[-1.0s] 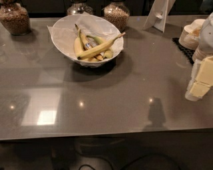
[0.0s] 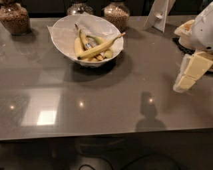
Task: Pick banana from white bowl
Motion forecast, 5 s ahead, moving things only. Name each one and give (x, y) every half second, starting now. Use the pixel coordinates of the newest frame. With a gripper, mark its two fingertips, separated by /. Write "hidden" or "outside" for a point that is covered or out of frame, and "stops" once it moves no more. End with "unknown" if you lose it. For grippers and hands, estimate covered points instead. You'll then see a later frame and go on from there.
robot gripper: (178, 89)/(176, 33) (152, 73)/(150, 19) (135, 63)/(131, 11) (124, 56)/(118, 9) (116, 49)/(108, 13) (109, 48)/(103, 24) (102, 51)/(98, 32) (98, 54)/(94, 37) (95, 55)/(91, 44) (94, 57)/(90, 46) (93, 57)/(89, 47)

